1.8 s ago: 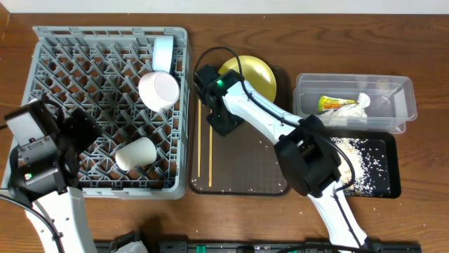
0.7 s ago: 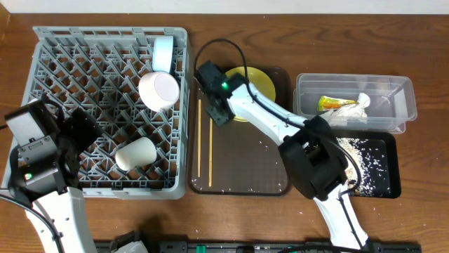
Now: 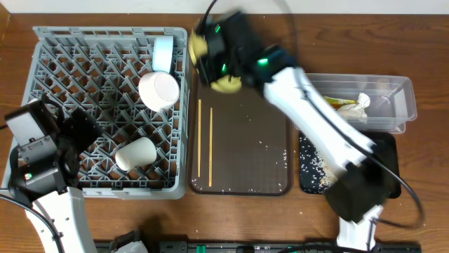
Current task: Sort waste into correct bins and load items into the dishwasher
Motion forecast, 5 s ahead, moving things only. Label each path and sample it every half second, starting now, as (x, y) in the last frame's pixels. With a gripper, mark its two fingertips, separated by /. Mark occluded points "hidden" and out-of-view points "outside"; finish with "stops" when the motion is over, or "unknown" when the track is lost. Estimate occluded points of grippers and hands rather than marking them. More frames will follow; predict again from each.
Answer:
yellow plate: (217, 61) (146, 54) (121, 64) (125, 85) (126, 92) stops
robot's left gripper: (53, 146)/(87, 123) (53, 146)/(87, 123) (53, 146)/(87, 123) (53, 146)/(87, 123) (53, 146)/(87, 123) (53, 146)/(87, 123) (53, 146)/(87, 123) (53, 146)/(87, 123) (75, 145)/(103, 120) (167, 149)/(178, 146) (198, 142)/(210, 143)
robot's right gripper: (195, 67)/(195, 67) (126, 28)/(126, 28) (107, 76)/(107, 76) (99, 69)/(109, 66) (139, 58)/(165, 60) (270, 50)/(305, 56) (291, 49)/(327, 57) stops

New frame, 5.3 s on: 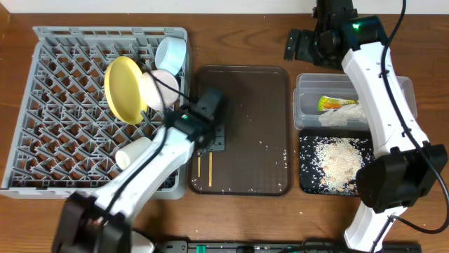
wooden chopstick: (210, 147) (210, 147) (210, 147) (211, 139) (202, 129) (166, 122) (175, 136) stops
robot's left gripper: (204, 140)/(215, 141) (206, 147)/(217, 148) (206, 148)/(214, 148) (211, 148)/(212, 148) (204, 127)/(205, 127) (162, 119)/(164, 119) (159, 122)/(171, 124) (193, 129)/(199, 130) (199, 140)/(211, 142) (197, 146)/(208, 148) (198, 147)/(208, 149)

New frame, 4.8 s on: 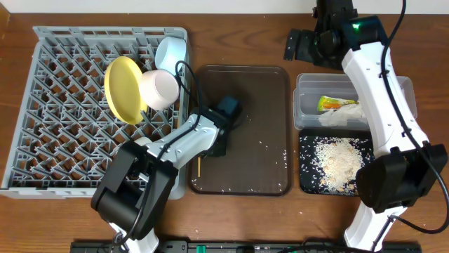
wooden chopstick: (199, 138) (199, 138) (202, 137) (210, 136) (219, 135) (222, 134) (221, 135) (211, 136) (196, 136) (181, 137) (175, 137)
robot's left gripper: (197, 147)/(208, 149) (198, 145)/(208, 147) (200, 145)/(208, 146) (208, 143)/(213, 144) (219, 146)/(221, 147) (220, 137)/(227, 138) (223, 136)/(224, 136) (208, 118)/(209, 118) (165, 121)/(166, 121) (161, 127)/(175, 129) (151, 112)/(177, 112)

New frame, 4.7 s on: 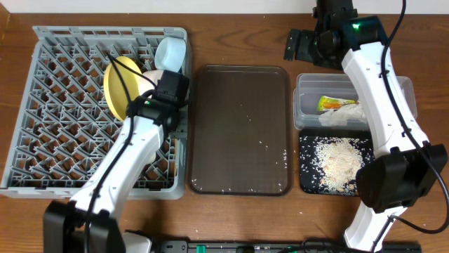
robot's left gripper: (159, 125)/(176, 128) (142, 111)/(174, 107) (141, 112)/(175, 106) (141, 112)/(175, 106) (141, 112)/(175, 106) (141, 112)/(175, 106) (141, 112)/(175, 106) (141, 112)/(175, 106) (141, 112)/(175, 106) (133, 113)/(170, 105) (96, 146)/(136, 136)
robot's right gripper: (288, 50)/(323, 58) (288, 50)/(323, 58) (288, 49)/(324, 57) (359, 41)/(413, 48) (422, 146)/outside (358, 139)/(410, 134) (339, 137)/(379, 136) (336, 142)/(373, 144) stops

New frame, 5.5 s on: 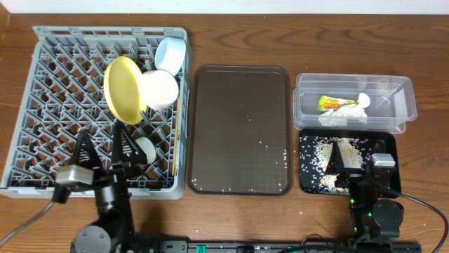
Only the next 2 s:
robot's left gripper: (82, 132)/(118, 122) (101, 146)/(127, 132) (119, 147)/(153, 141) stops

